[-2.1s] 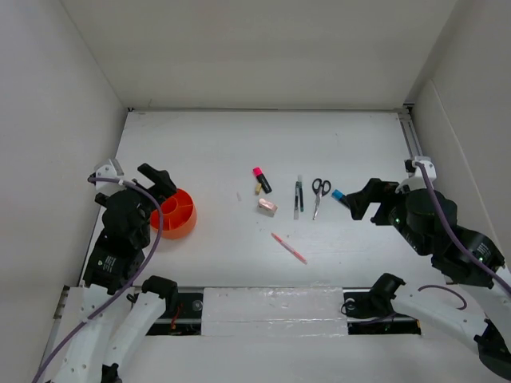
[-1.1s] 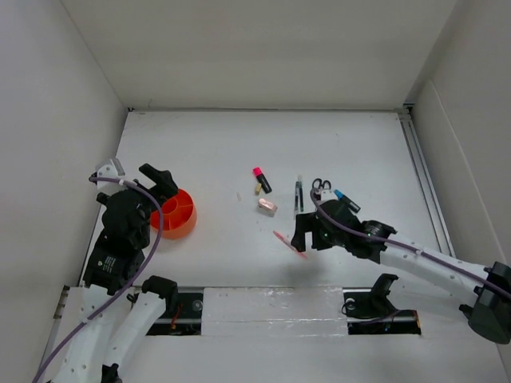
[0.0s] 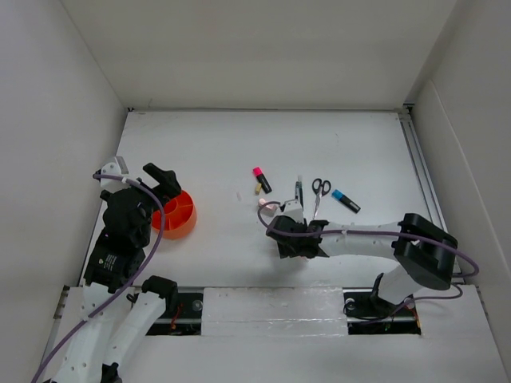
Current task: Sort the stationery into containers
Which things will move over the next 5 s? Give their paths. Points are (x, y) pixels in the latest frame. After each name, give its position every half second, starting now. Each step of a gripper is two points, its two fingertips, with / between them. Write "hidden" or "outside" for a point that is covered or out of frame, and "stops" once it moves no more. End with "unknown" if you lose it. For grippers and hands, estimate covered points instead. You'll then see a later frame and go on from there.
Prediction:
orange highlighter pen: hidden (286, 250) hidden hidden (294, 245) (304, 243) (312, 243) (313, 243) stops
robot's left gripper: (143, 187)/(172, 171) (143, 187)/(172, 171) (142, 187)/(171, 171) (142, 187)/(171, 172) (177, 180)/(205, 170) (217, 163)/(245, 153) (223, 185)/(243, 177) (229, 195)/(245, 189) (232, 194)/(243, 190) stops
robot's right gripper: (283, 251)/(297, 248) (277, 252)/(291, 250) (279, 258)/(289, 256) (282, 262)/(283, 262) (293, 261)/(294, 261) (305, 246)/(305, 246) (313, 245)/(313, 245) stops

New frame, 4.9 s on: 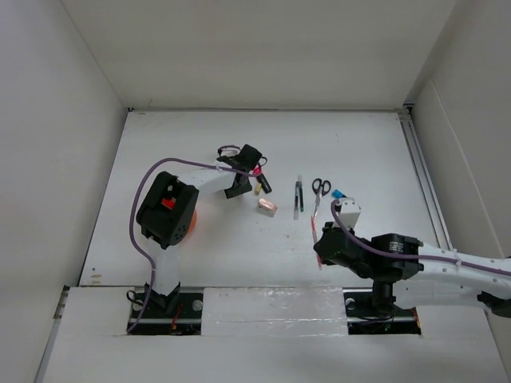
orange highlighter pen: (316, 243) (316, 243) (315, 244) (304, 242) (269, 234) (252, 233) (248, 225) (244, 218) (242, 215) (241, 212) (242, 208)
clear pen cap: (239, 196) hidden hidden hidden hidden (238, 179) stops
robot's left gripper: (234, 194)/(241, 192) (237, 195)/(245, 193) (241, 194)/(242, 194) (248, 194)/(249, 194) (239, 170)/(240, 169) (236, 172)/(237, 172) (238, 171)/(239, 171) stops
robot's right gripper: (317, 246)/(317, 246) (317, 246)/(317, 246) (316, 247)/(317, 247) (305, 247)/(305, 247) (263, 233)/(263, 233) (253, 236)/(253, 236) (244, 233)/(244, 233) (243, 221)/(243, 221) (241, 219)/(241, 219) (241, 216)/(241, 216) (242, 211)/(243, 211)

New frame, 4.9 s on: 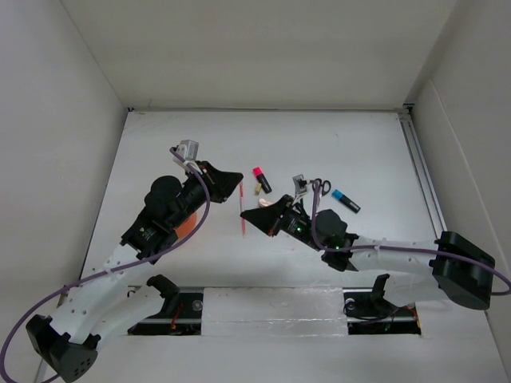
orange highlighter pen: (242, 208) (244, 204) (246, 202) (248, 200) (248, 196) (246, 194) (252, 171) (249, 161) (256, 163) (245, 179) (233, 195)
clear pen cap: (241, 180) (244, 178) (245, 175) (246, 173) (245, 170) (244, 167) (252, 143) (249, 132) (256, 136) (241, 152) (226, 168)
robot's left gripper: (240, 173)/(241, 174) (243, 173)/(244, 173) (246, 172)/(247, 173) (246, 170)/(247, 170) (244, 164)/(245, 165) (244, 161)/(245, 162) (243, 160)/(244, 161) (239, 183)/(256, 188) (217, 178)/(240, 185) (230, 180)/(248, 193) (240, 186)/(241, 187)
robot's right gripper: (242, 211)/(242, 211) (244, 207)/(244, 207) (248, 206)/(248, 206) (248, 202)/(248, 202) (249, 196)/(249, 196) (246, 193)/(246, 193) (250, 185)/(250, 185) (246, 168)/(246, 168) (258, 168)/(258, 168) (240, 194)/(240, 194) (234, 204)/(234, 204)

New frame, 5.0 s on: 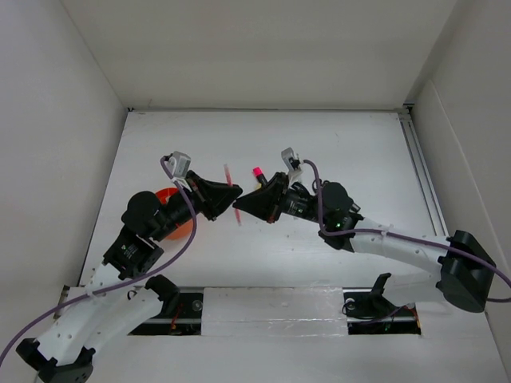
orange highlighter pen: (233, 195) hidden hidden hidden hidden hidden (163, 213) stops
robot's left gripper: (239, 186)/(240, 186) (185, 172)/(187, 171) (156, 178)/(158, 176) (147, 185)/(148, 184) (149, 205)/(150, 204) (140, 216)/(158, 197) (148, 177)/(172, 151) (176, 173)/(208, 167) (180, 179)/(210, 179) stops
robot's right gripper: (233, 204)/(233, 204) (234, 222)/(243, 207) (253, 234)/(259, 217) (254, 237)/(261, 221) (254, 242)/(261, 225) (253, 245)/(261, 227) (246, 227)/(262, 214) (260, 204)/(281, 197) (261, 218)/(279, 207) (261, 208)/(276, 199) (262, 214)/(270, 208)

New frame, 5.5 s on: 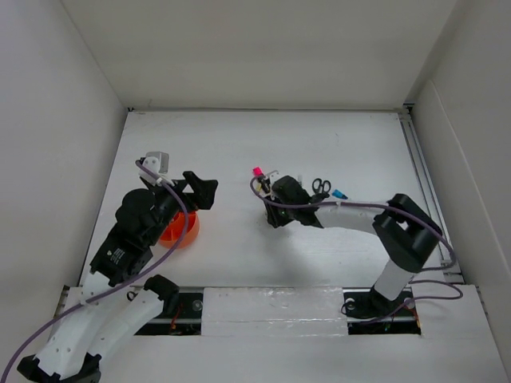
small pink stapler: (271, 214) (258, 222) (253, 223) (243, 216) (231, 213) (229, 211) (226, 206) (224, 204) (222, 202) (219, 201) (221, 195)
robot's left gripper: (187, 180)/(216, 181) (217, 185)/(240, 199) (230, 194)/(245, 217) (228, 193)/(243, 219) (224, 192)/(240, 219) (223, 190)/(239, 216) (224, 191)/(239, 212) (219, 189)/(231, 203) (218, 187)/(232, 202) (225, 194)/(229, 199) (224, 187)/(228, 190)
robot's right gripper: (268, 221)/(275, 217) (249, 227)/(251, 221) (251, 234)/(249, 227) (242, 226)/(238, 218) (229, 224)/(225, 219) (229, 223)/(225, 218) (226, 217)/(222, 211) (224, 216)/(221, 211) (220, 220)/(216, 215) (217, 216)/(214, 210) (225, 220)/(214, 201)

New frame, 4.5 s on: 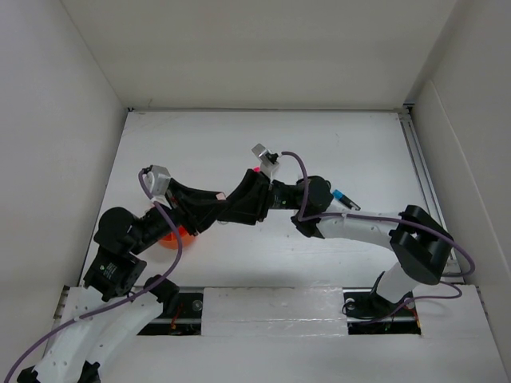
small pink stapler: (219, 200) (221, 194) (217, 149) (189, 122) hidden hidden hidden hidden hidden hidden hidden
robot's left gripper: (225, 194)/(229, 199) (223, 186)/(228, 189) (214, 138)/(221, 138) (178, 114)/(184, 112) (145, 150)/(152, 149) (147, 171)/(154, 170) (141, 178)/(148, 177) (141, 185)/(148, 184) (144, 189)/(151, 188) (153, 189)/(160, 190) (154, 194)/(161, 195)
robot's right gripper: (217, 216)/(214, 210) (227, 220)/(217, 202) (261, 237)/(253, 216) (303, 251)/(296, 214) (300, 266)/(291, 233) (322, 284)/(307, 245) (340, 295)/(324, 254) (353, 301)/(336, 259) (349, 299)/(334, 257) (355, 298)/(341, 255) (353, 297)/(340, 255)

